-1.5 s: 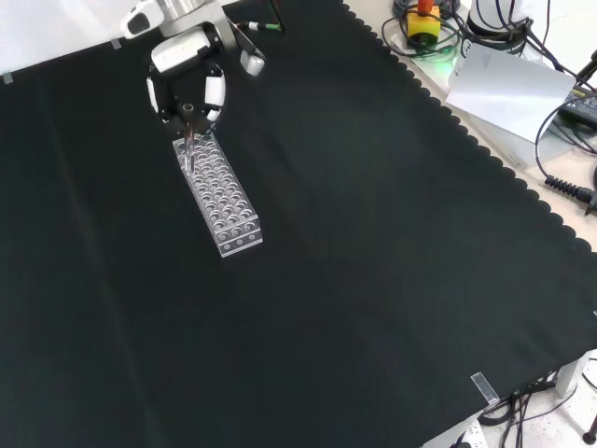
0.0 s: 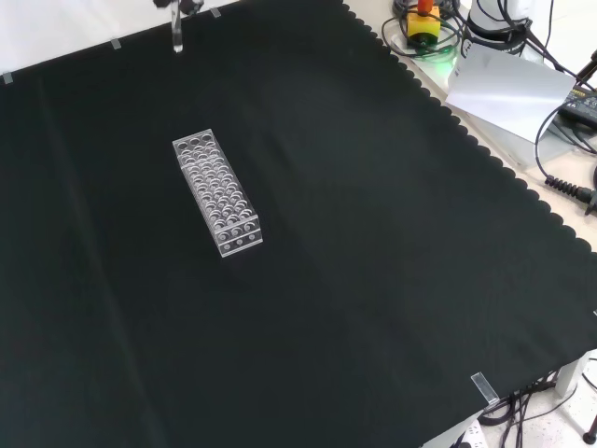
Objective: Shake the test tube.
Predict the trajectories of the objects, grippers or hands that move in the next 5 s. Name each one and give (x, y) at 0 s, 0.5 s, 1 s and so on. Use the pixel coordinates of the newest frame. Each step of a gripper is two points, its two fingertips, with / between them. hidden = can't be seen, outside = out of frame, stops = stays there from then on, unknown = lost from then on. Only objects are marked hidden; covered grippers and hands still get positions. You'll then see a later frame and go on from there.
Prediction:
clear test tube: (176, 20) hidden (190, 13) (193, 58) (191, 47) (190, 36) (188, 25) (188, 16) (188, 7) (189, 21) (190, 40)
robot gripper: (170, 9)/(184, 6) outside outside (185, 46)/(200, 43) (184, 36)/(199, 32) (183, 26)/(197, 22) (182, 18)/(196, 14) outside outside outside outside

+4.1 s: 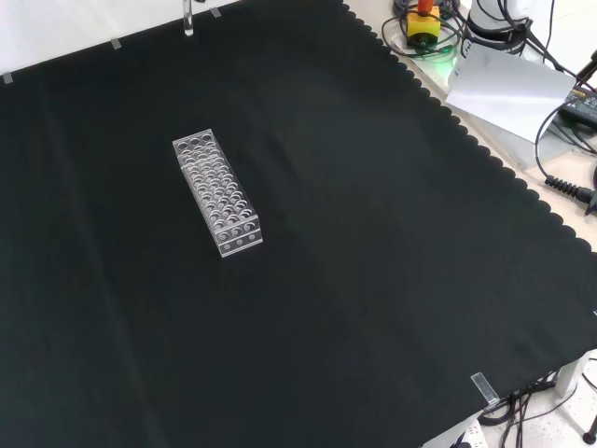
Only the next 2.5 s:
clear test tube: (188, 6) (189, 25) (190, 44) (191, 63) (193, 28) (194, 1)

